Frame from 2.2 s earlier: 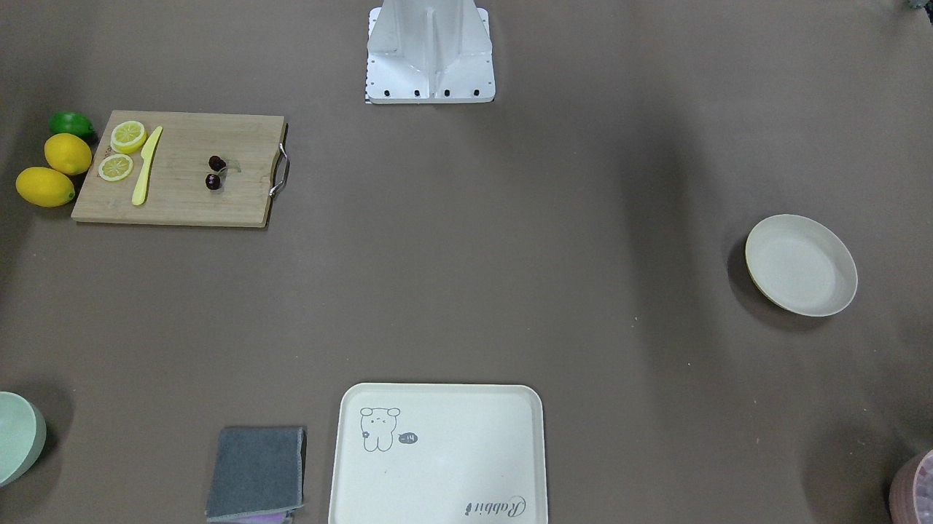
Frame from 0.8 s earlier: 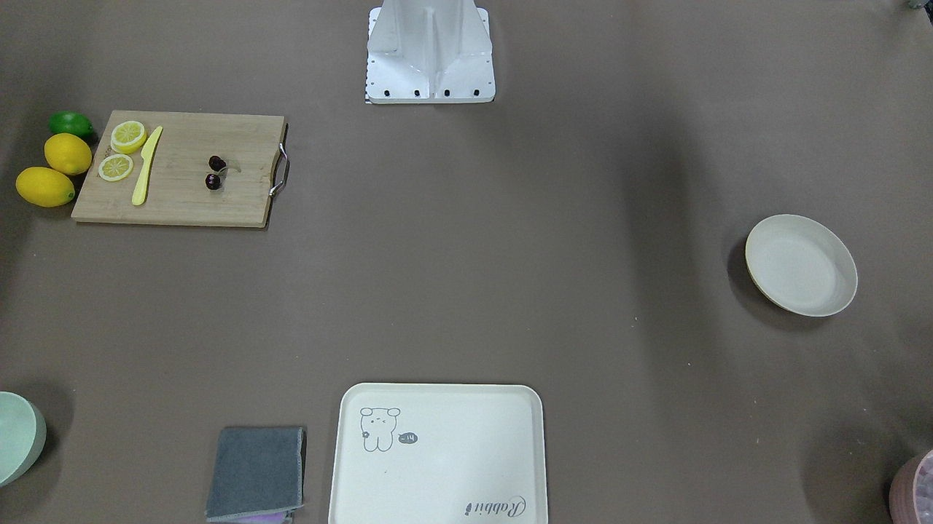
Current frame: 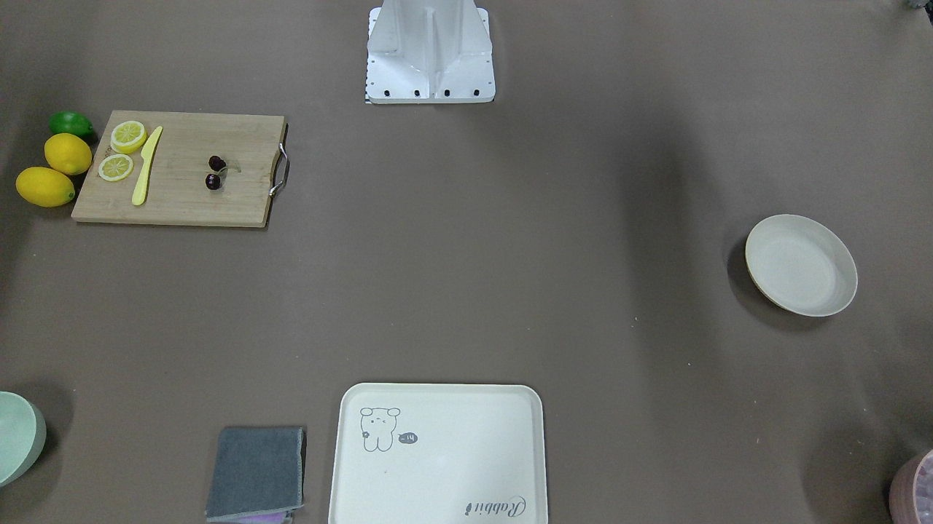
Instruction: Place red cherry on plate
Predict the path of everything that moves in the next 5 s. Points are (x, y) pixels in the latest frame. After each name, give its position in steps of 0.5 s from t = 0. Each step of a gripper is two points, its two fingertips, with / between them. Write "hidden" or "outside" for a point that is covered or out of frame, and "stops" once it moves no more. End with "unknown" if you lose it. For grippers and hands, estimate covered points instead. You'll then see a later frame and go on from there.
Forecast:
white round plate: (802, 265) (802, 265) (802, 265) (802, 265) (801, 265) (795, 268) (789, 271) (783, 274) (778, 282) (640, 288) (533, 273)
robot's left gripper: outside outside outside/(892, 239) (891, 263)/(846, 251) (872, 266)/(828, 255) (856, 266)/(830, 259) (844, 267)/(834, 265) (835, 279)/(832, 278) (826, 294)/(823, 294) (704, 293)/(701, 293) (554, 265)/(552, 265)

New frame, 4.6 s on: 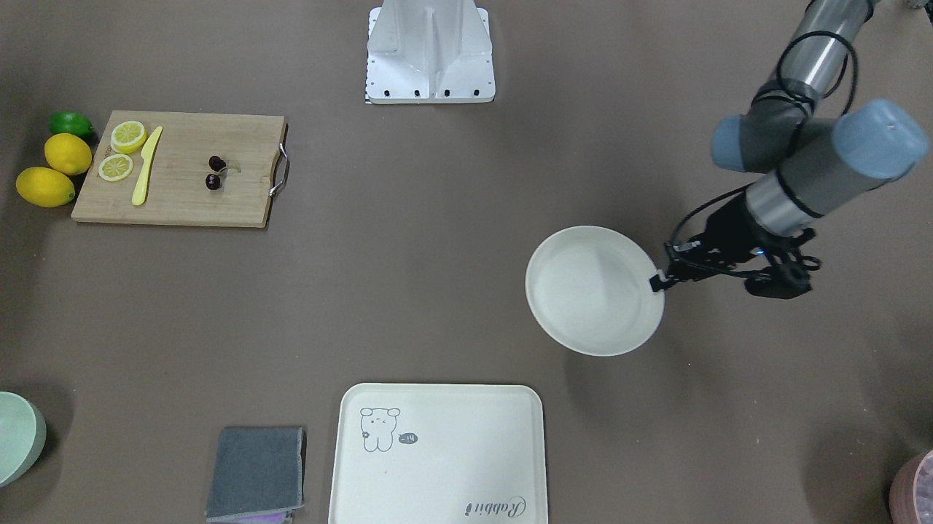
white round plate: (595, 290) (509, 267) (426, 244) (429, 243) stops
robot's left gripper: (646, 287)/(644, 287) (531, 258)/(529, 258) (480, 239)/(478, 239) (474, 233)/(472, 233) (489, 230)/(484, 229) (522, 237)/(481, 231) (562, 271)/(513, 264) (579, 284)/(530, 276) stops
robot's right gripper: outside outside outside (36, 216)/outside (100, 208)/(45, 204) (157, 199)/(102, 195) (219, 191)/(168, 185) (236, 192)/(188, 185) (243, 189)/(197, 183) (234, 188)/(204, 184) (225, 188)/(214, 187)

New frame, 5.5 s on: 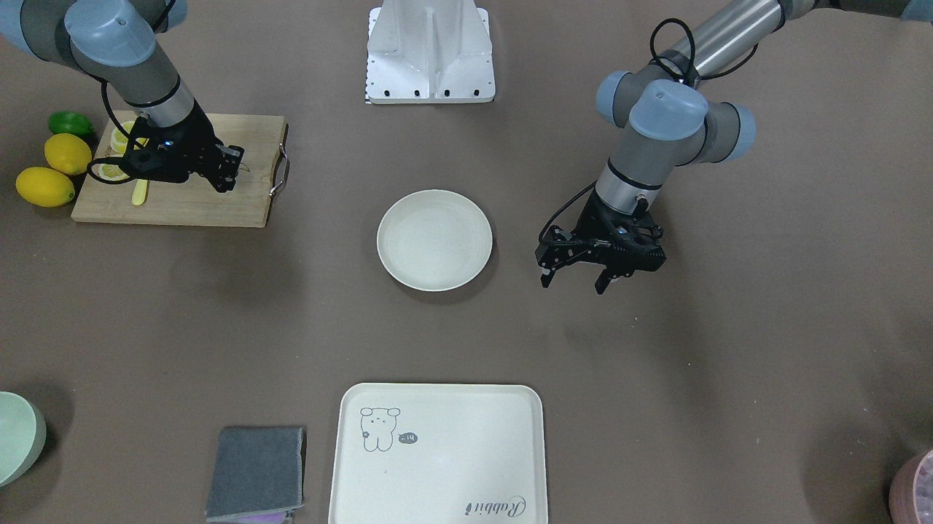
robot's left gripper: (601, 294)/(550, 288) (666, 314)/(612, 309) (773, 332)/(714, 327) (878, 335)/(815, 331) (918, 330)/(854, 326) (929, 315)/(867, 313) outside outside outside outside outside
robot's right gripper: (240, 192)/(229, 191) (304, 194)/(292, 193) (364, 217)/(352, 216) (416, 241)/(405, 240) (439, 241)/(428, 241) (458, 236)/(416, 235) (362, 235)/(303, 230) (149, 240)/(80, 235) outside outside outside

